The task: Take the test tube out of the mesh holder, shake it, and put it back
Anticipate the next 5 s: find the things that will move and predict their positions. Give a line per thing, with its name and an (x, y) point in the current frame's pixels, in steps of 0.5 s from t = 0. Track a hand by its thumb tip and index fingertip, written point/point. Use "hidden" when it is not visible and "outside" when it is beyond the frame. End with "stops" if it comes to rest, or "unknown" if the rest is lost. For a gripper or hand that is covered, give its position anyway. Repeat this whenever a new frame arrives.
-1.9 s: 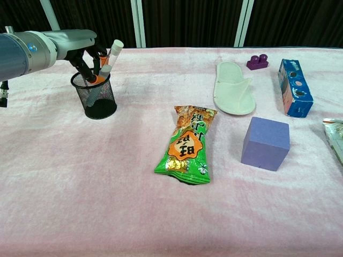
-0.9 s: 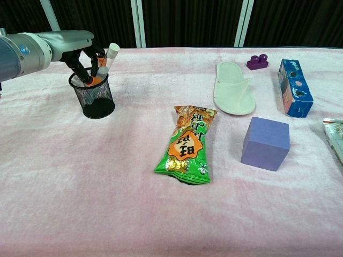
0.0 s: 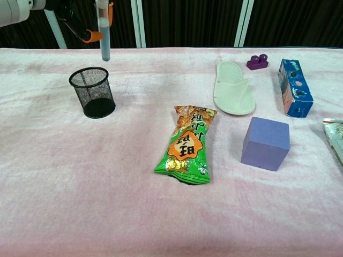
test tube with white cap: (104, 26) (137, 15) (156, 8) hidden (88, 4) (106, 3) hidden hidden (74, 11) (111, 5) hidden
robot hand: (102, 35)/(110, 26) outside outside outside outside outside outside outside (74, 17)/(80, 5) outside outside

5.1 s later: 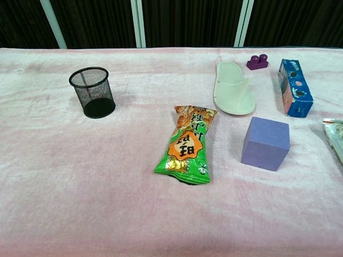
test tube with white cap: hidden hidden (79, 6) (64, 13) (73, 32) (74, 44) (77, 53) (79, 63) (84, 68) (89, 71) (97, 73)
robot hand: outside outside (71, 0)/(73, 0) (62, 12)/(67, 2) (71, 30)/(76, 20) (77, 55)/(81, 47) (79, 64)/(82, 56) (81, 72)/(84, 63) (84, 77)/(86, 66) (89, 79)/(89, 67) (89, 81)/(94, 67)

